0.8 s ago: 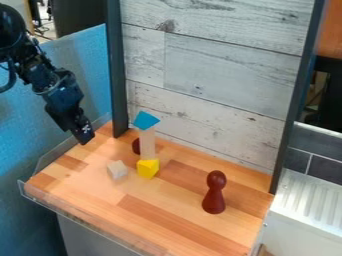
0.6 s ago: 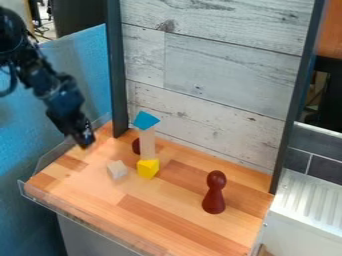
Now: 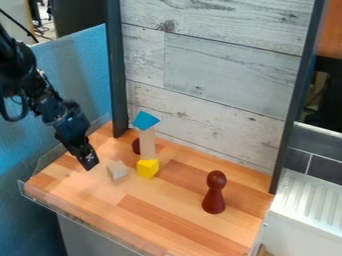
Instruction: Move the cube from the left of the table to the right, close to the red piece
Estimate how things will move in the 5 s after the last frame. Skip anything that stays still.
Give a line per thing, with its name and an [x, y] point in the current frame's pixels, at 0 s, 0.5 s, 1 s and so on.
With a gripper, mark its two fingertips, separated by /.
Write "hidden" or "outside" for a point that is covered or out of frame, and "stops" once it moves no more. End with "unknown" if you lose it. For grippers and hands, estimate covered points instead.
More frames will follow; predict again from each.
wooden cube: [117, 170] [117, 170] hidden hidden hidden [105, 178] [126, 189] [146, 199] [165, 214] [175, 217] [181, 219]
robot gripper: [93, 167]/[91, 157] [102, 178]/[100, 166] [113, 178]/[109, 167] [125, 179]/[118, 168] [118, 181]/[112, 170] [114, 184]/[107, 174] [135, 195]/[127, 185] [156, 206]/[148, 196] [174, 219]/[166, 208] [170, 219]/[162, 209] [167, 220]/[159, 210]

